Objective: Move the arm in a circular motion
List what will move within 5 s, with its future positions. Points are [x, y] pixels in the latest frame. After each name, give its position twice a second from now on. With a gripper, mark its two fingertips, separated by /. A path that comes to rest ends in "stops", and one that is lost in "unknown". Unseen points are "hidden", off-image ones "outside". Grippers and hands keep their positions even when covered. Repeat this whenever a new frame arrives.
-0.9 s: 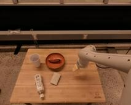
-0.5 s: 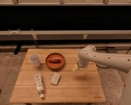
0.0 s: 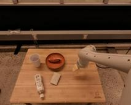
robot's right gripper: [73, 71]/[84, 66] [73, 71]/[84, 66] [73, 71]/[84, 66] [73, 71]/[84, 66] [70, 63]/[81, 59] [59, 56]/[70, 49] [51, 61]/[60, 51] [46, 74]/[55, 60] [56, 86]/[65, 71] [66, 79]/[75, 67] [69, 66]/[79, 58]

